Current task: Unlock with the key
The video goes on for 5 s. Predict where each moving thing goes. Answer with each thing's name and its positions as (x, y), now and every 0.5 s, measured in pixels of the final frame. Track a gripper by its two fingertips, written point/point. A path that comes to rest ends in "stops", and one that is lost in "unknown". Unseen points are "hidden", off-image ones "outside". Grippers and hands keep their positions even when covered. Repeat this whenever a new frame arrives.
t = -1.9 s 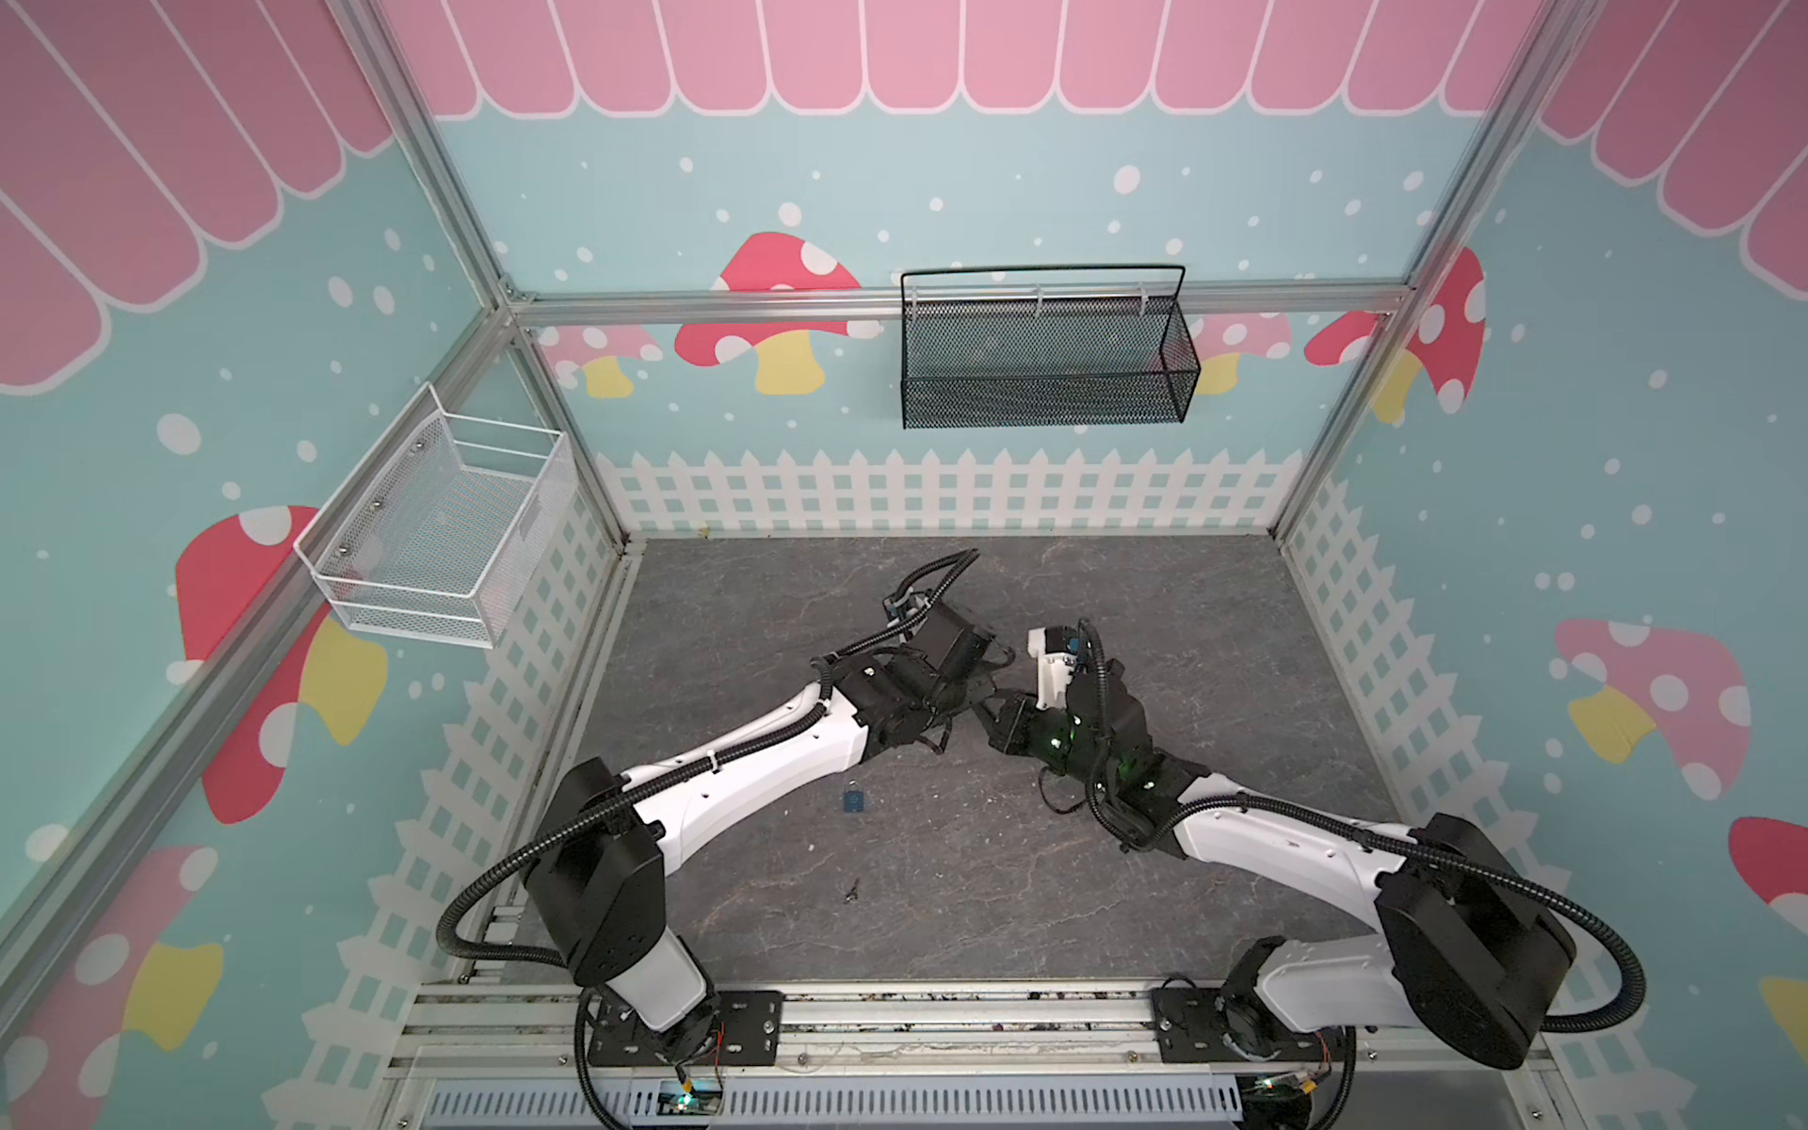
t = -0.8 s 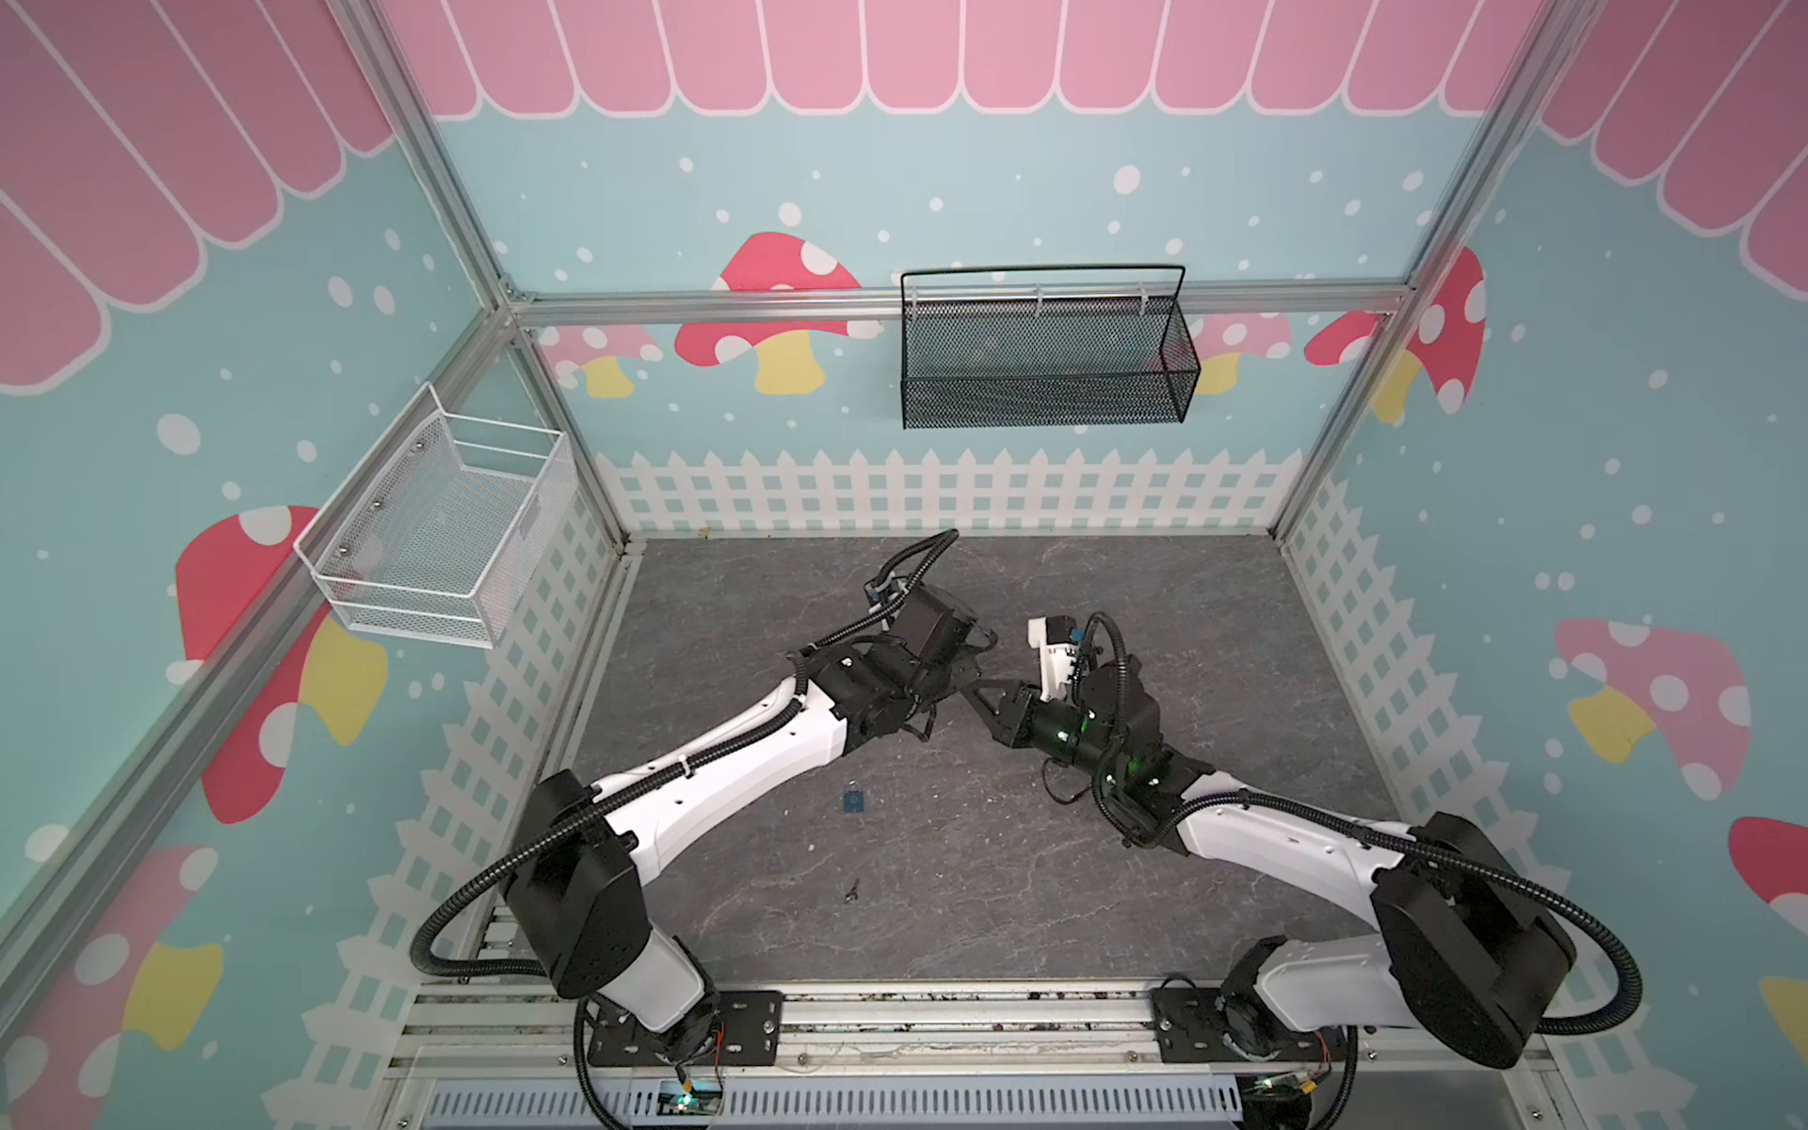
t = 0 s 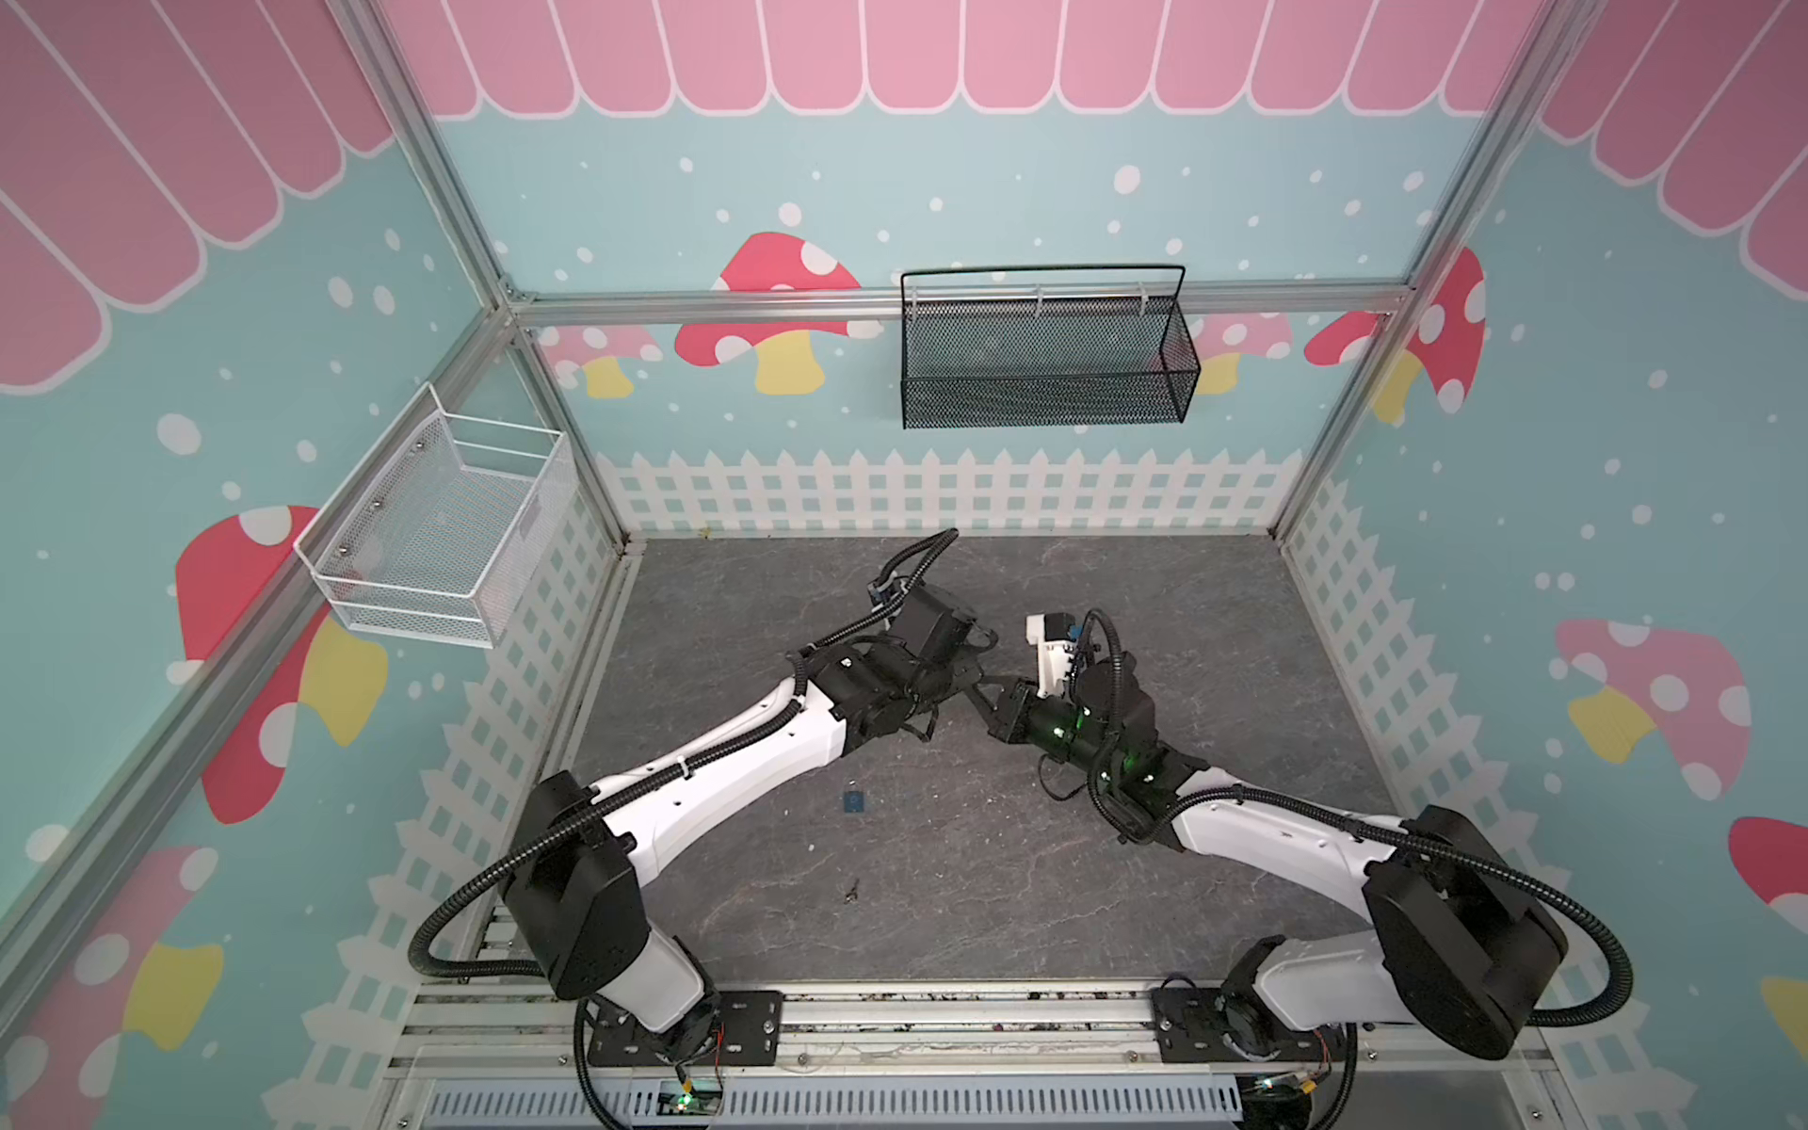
robot's left gripper: (951, 662)/(964, 655) (953, 658)/(965, 651) (943, 648)/(956, 641) (940, 646)/(953, 639) (945, 649)/(957, 642) (945, 649)/(958, 642) (941, 651)/(952, 642) (936, 646)/(945, 636) (939, 639)/(949, 630) (915, 654)/(929, 654) (930, 683)/(943, 690)
robot's right gripper: (964, 678)/(965, 679) (963, 674)/(964, 675) (965, 680)/(972, 684) (957, 660)/(966, 664) (957, 660)/(963, 663) (956, 659)/(958, 660) (952, 661)/(952, 661) (945, 655)/(945, 655) (950, 653)/(956, 658) (981, 639)/(1002, 640) (957, 650)/(988, 643)

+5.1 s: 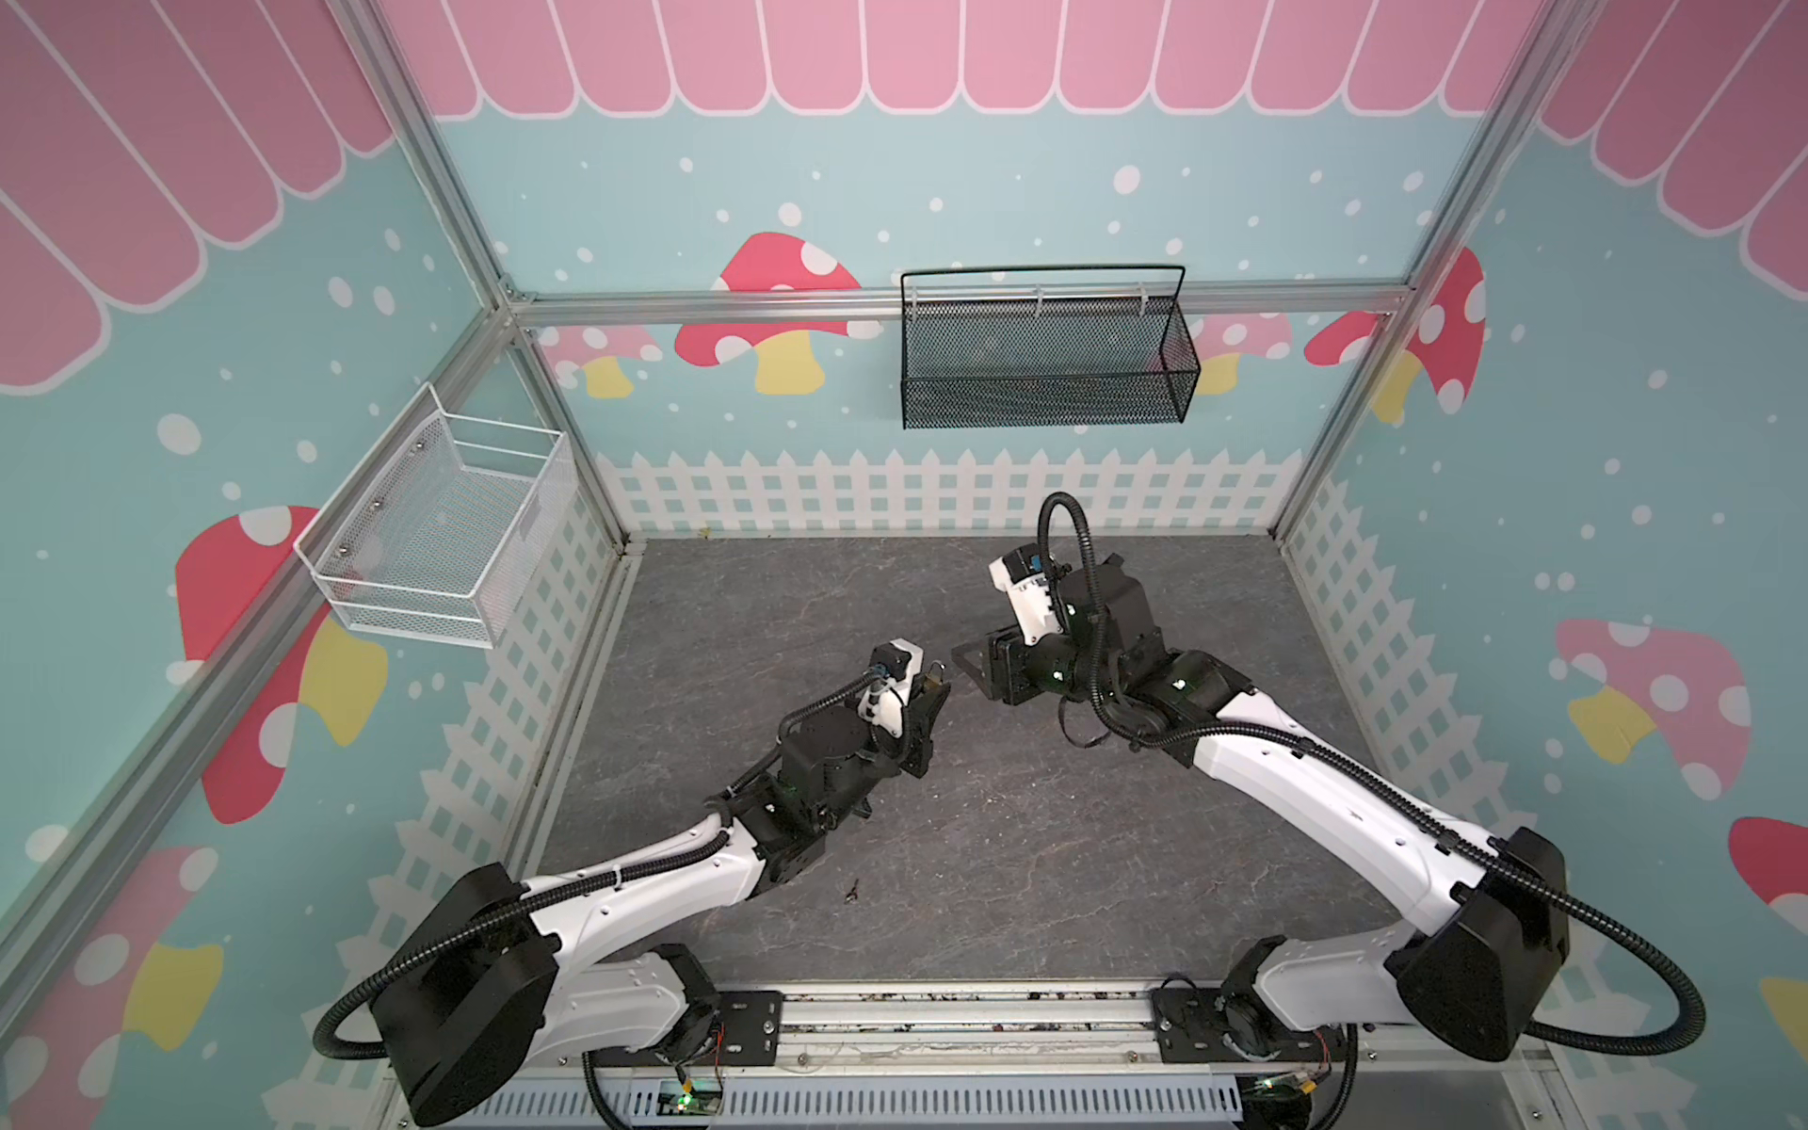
robot's left gripper: (932, 679)/(945, 686) (941, 681)/(953, 689) (942, 681)/(955, 688) (942, 677)/(955, 685) (942, 669)/(955, 677) (949, 667)/(962, 675) (945, 663)/(958, 671) (906, 649)/(921, 652) (872, 709)/(885, 709) (888, 711)/(901, 711) (891, 708)/(904, 708)
robot's right gripper: (954, 650)/(985, 643) (941, 652)/(974, 641) (948, 651)/(983, 638) (955, 648)/(992, 632) (963, 649)/(1003, 629) (965, 638)/(1003, 622) (973, 648)/(1010, 633) (981, 656)/(1020, 642) (973, 722)/(1013, 714) stops

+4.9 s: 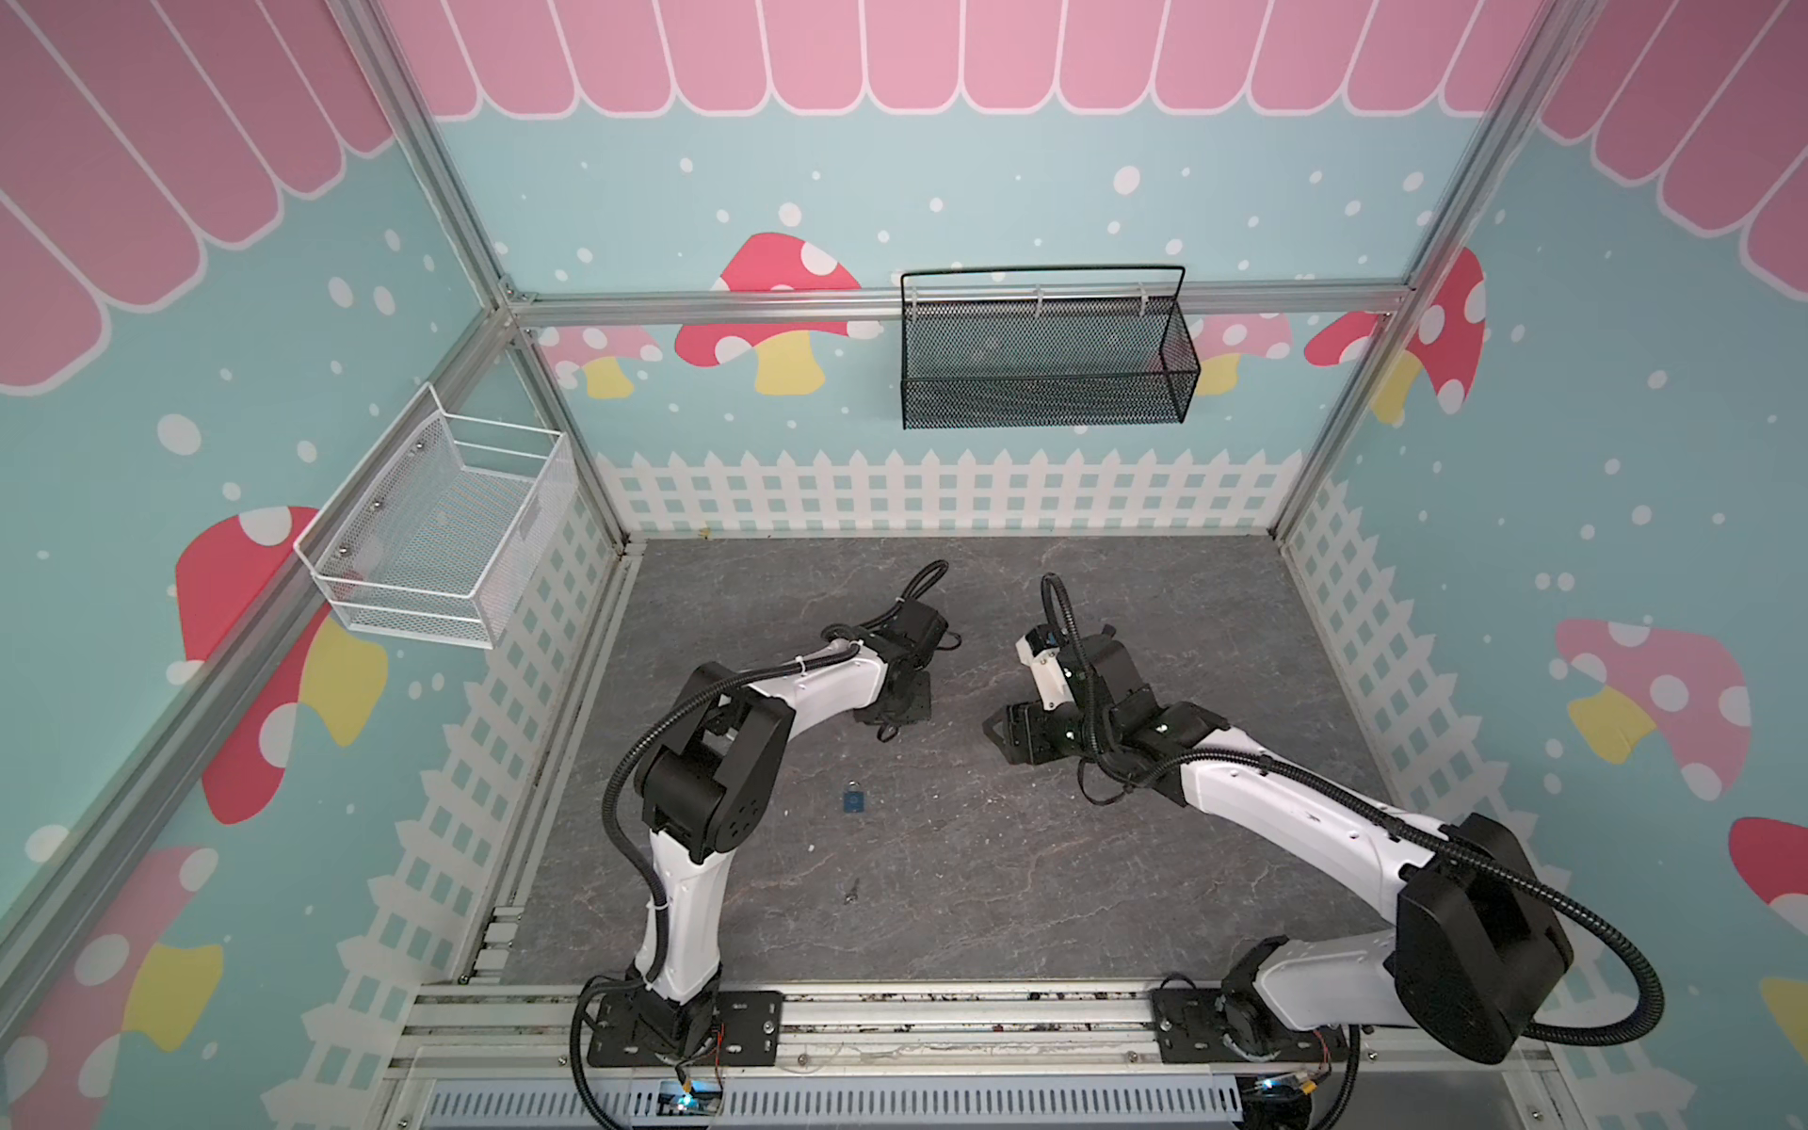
robot's left gripper: (892, 708)/(904, 708) (889, 709)/(907, 708) (874, 680)/(908, 676) (787, 701)/(853, 686) (718, 747)/(787, 715) (692, 786)/(754, 742) stops
robot's right gripper: (985, 722)/(1026, 719) (985, 721)/(1026, 718) (978, 724)/(1020, 720) (922, 777)/(964, 763) (855, 840)/(900, 819) (824, 878)/(870, 850) (833, 891)/(879, 859) (874, 882)/(919, 849) (849, 889)/(886, 859) (845, 898)/(872, 876) (855, 892)/(870, 880)

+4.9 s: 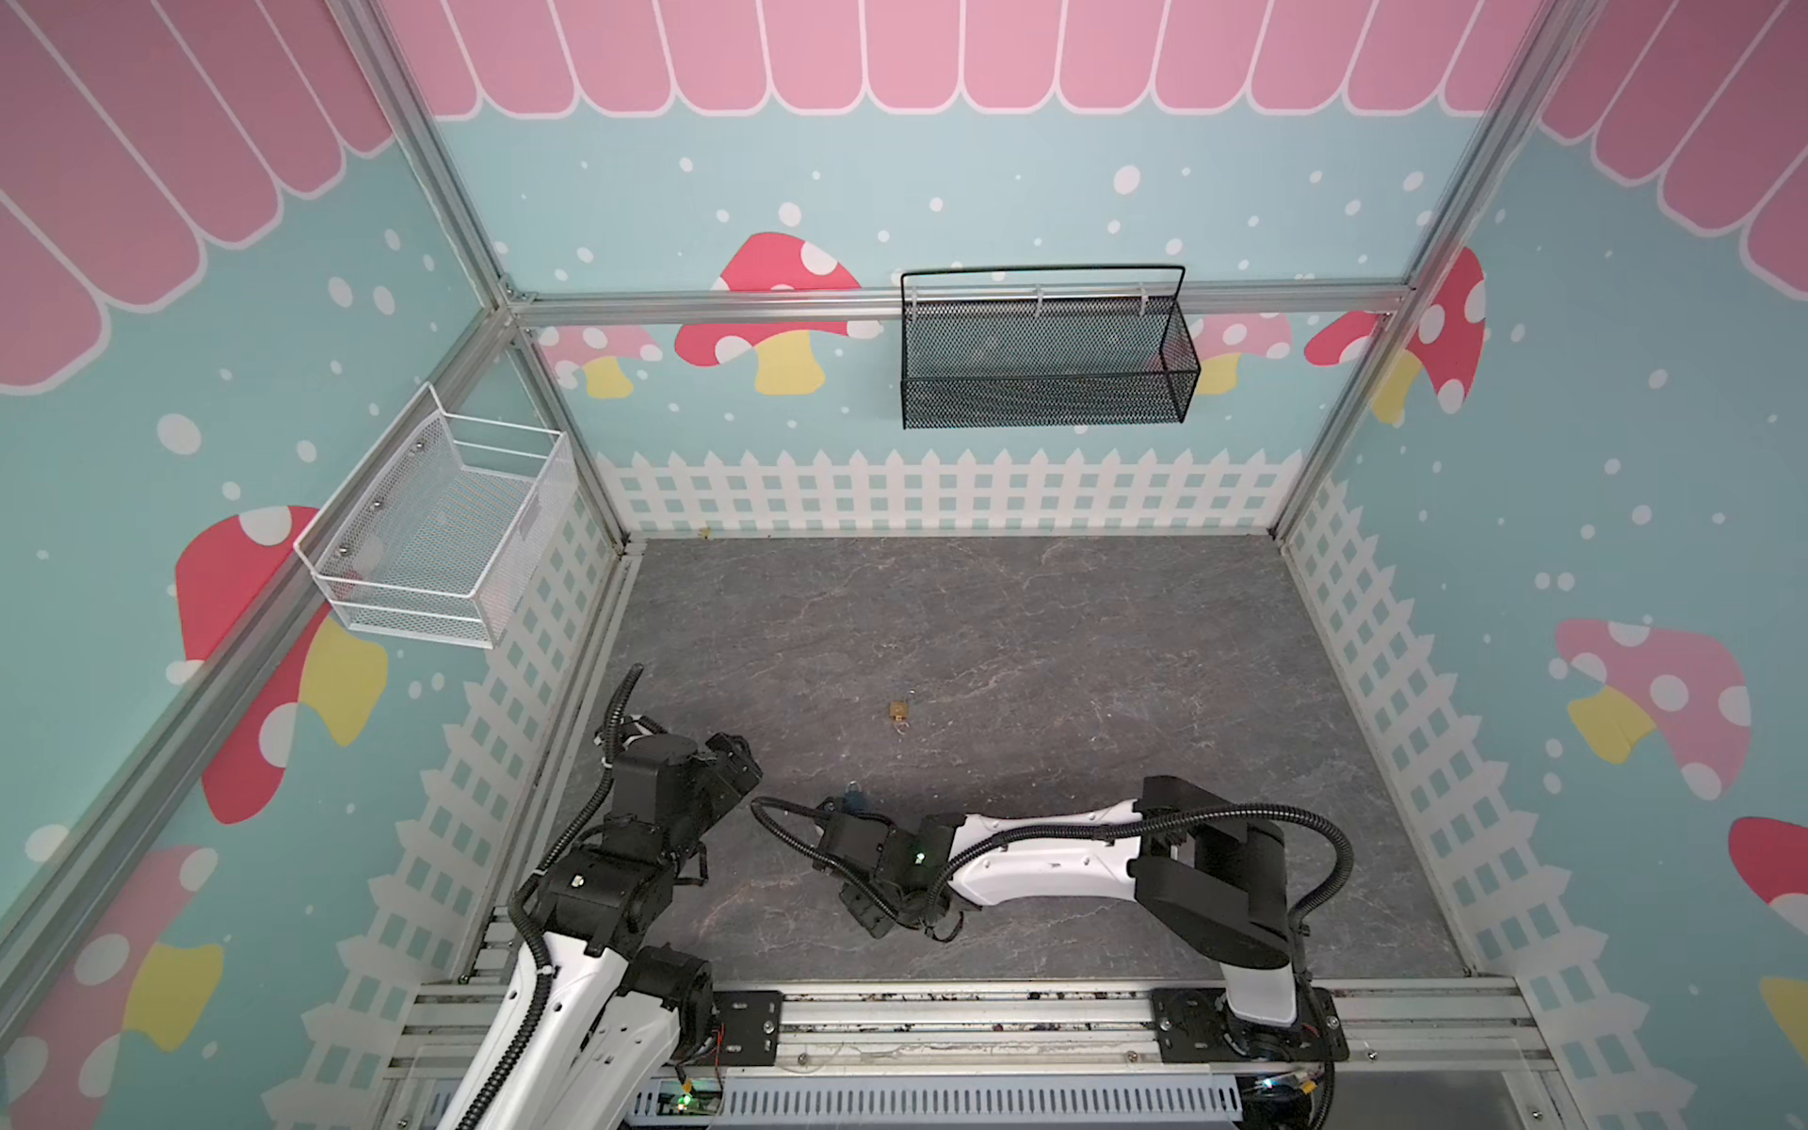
robot's left gripper: (684, 794)/(741, 744) (684, 794)/(742, 744) (687, 795)/(743, 743) (702, 790)/(752, 738) (758, 756)/(796, 708) (868, 721)/(908, 685) (915, 705)/(946, 668) (925, 710)/(943, 660) (924, 695)/(934, 648) (917, 688)/(922, 656) (914, 681)/(917, 665)
robot's right gripper: (854, 893)/(872, 879) (858, 890)/(865, 884) (865, 880)/(865, 880) (887, 847)/(887, 847) (954, 771)/(954, 771) (968, 726)/(968, 726) (948, 706)/(948, 706) (914, 700)/(914, 700) stops

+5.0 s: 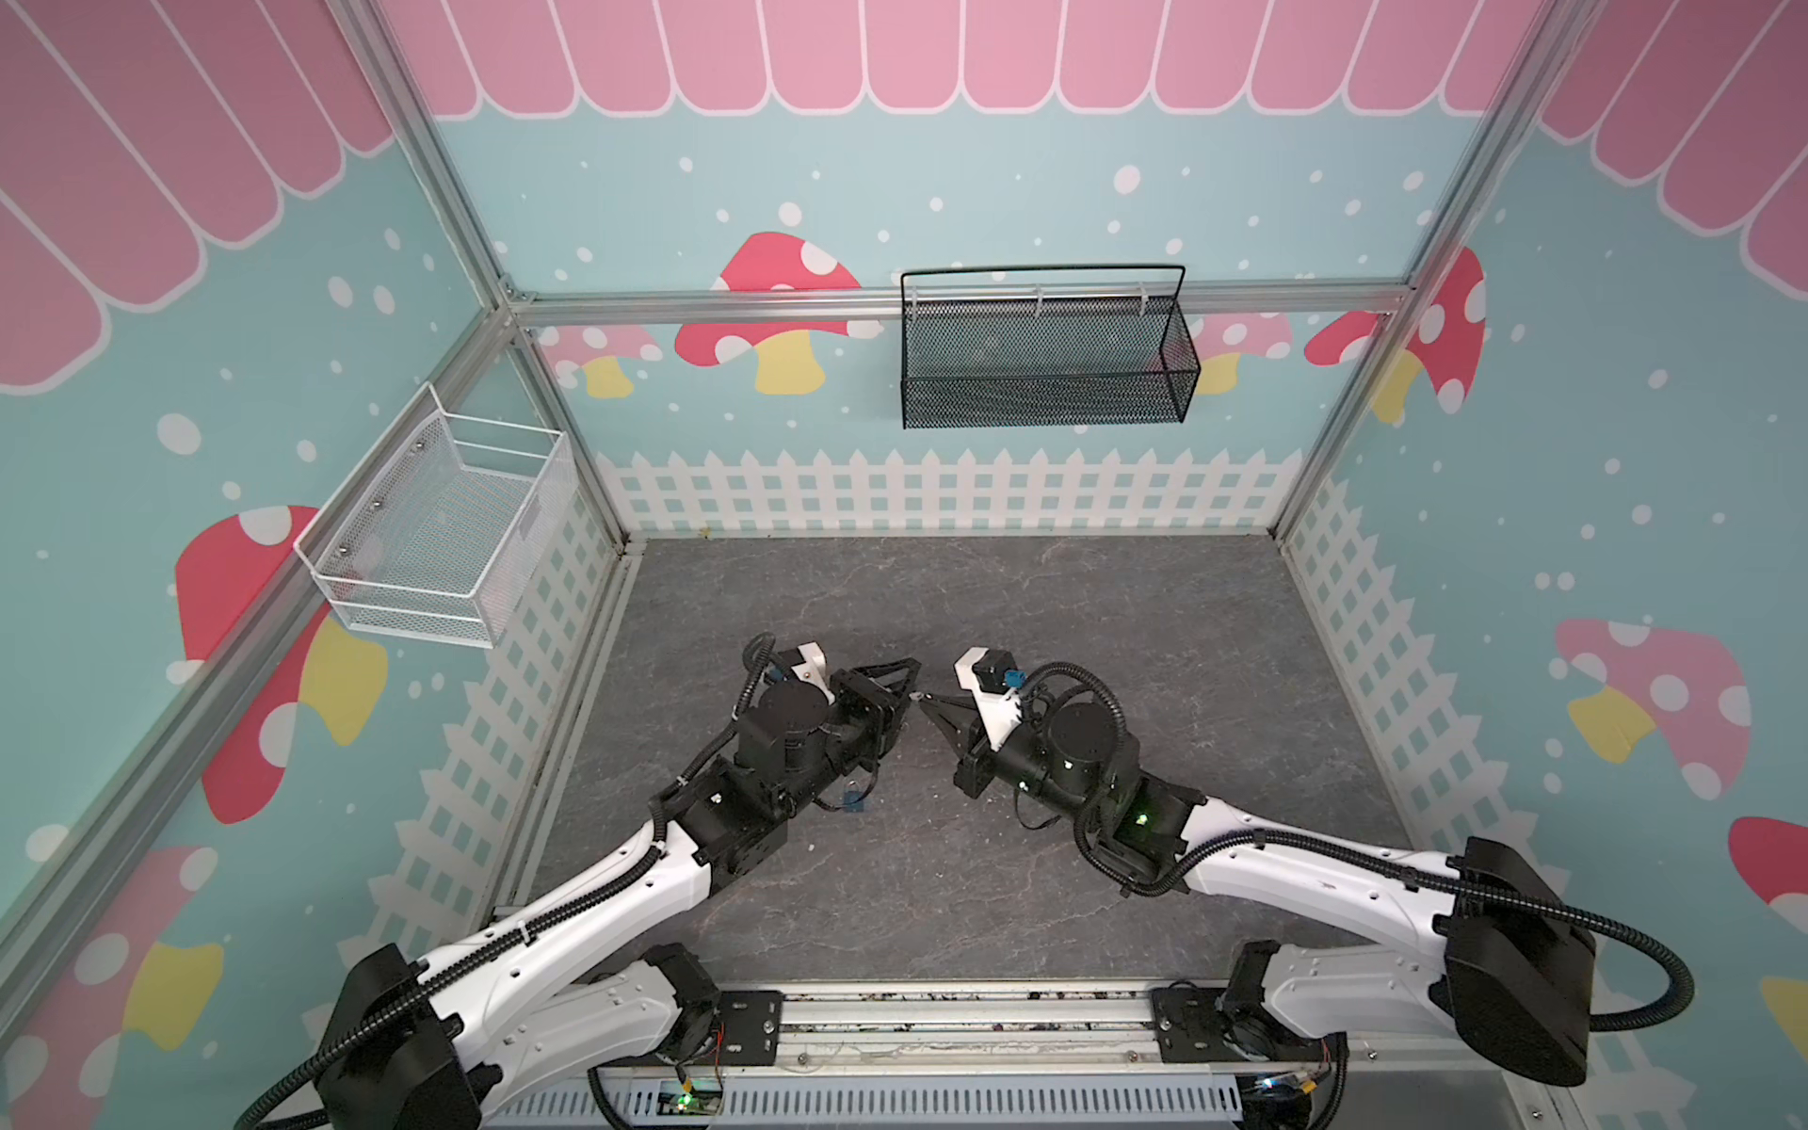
small silver key: (915, 695) (918, 692) (918, 695) (910, 688) (906, 676) (920, 668) (935, 666) (942, 665) (947, 664) (949, 664) (960, 673)
robot's left gripper: (914, 681)/(917, 665) (914, 680)/(915, 675) (914, 677)/(914, 676) (904, 667)/(904, 666) (893, 650)/(894, 649) (924, 644)/(925, 644) (938, 643)/(938, 643) (950, 645)/(951, 646) (952, 641)/(953, 642) (955, 640)/(956, 640) (936, 633)/(959, 643)
robot's right gripper: (922, 700)/(922, 700) (925, 696)/(925, 696) (924, 701)/(926, 699) (923, 704)/(949, 682) (938, 689)/(963, 673) (959, 680)/(973, 670) (950, 680)/(956, 672) stops

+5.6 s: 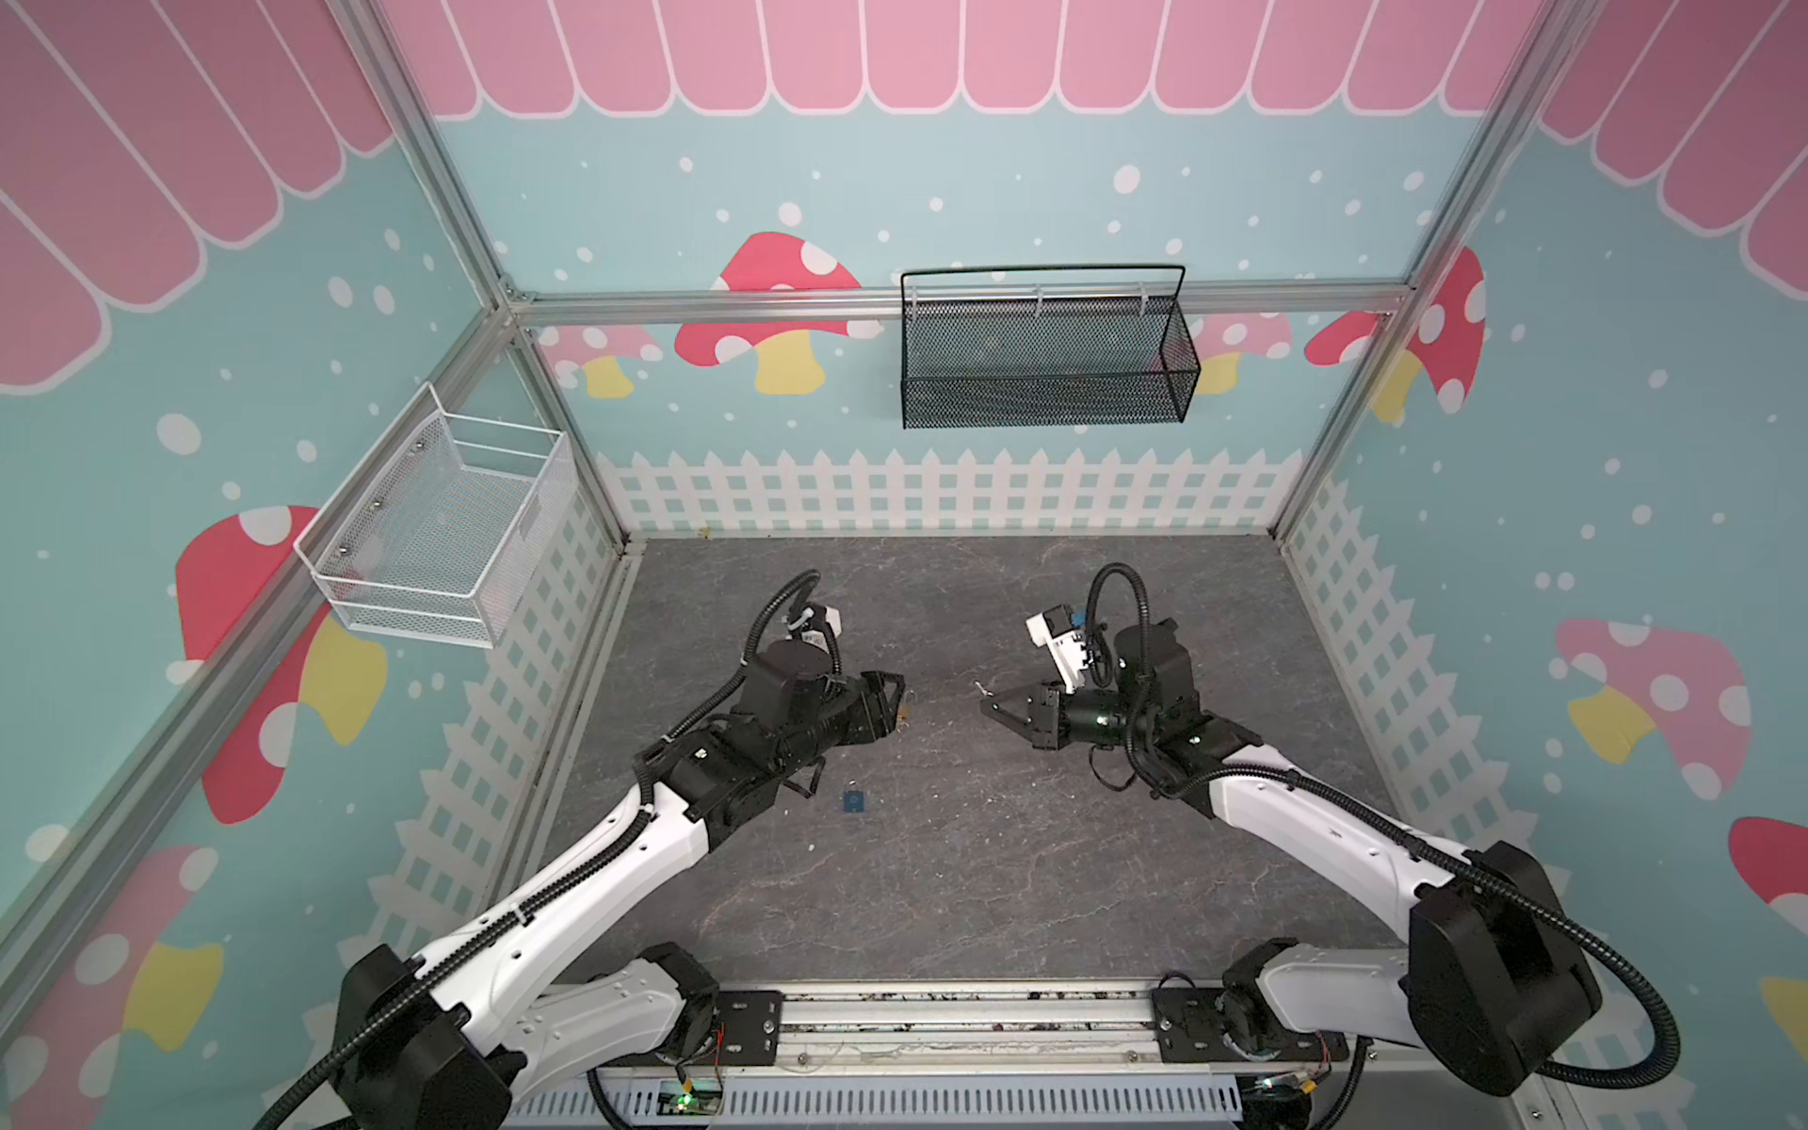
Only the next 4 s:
small silver key: (983, 692) (990, 714) (996, 736) stops
robot's left gripper: (856, 687)/(901, 681) (857, 769)/(907, 767) (856, 789)/(905, 789) (838, 792)/(879, 787) (842, 803)/(876, 797) (850, 804)/(876, 799) (856, 804)/(873, 800) (857, 804)/(870, 801) (882, 757)/(894, 753)
robot's right gripper: (984, 704)/(984, 704) (996, 757)/(997, 757) stops

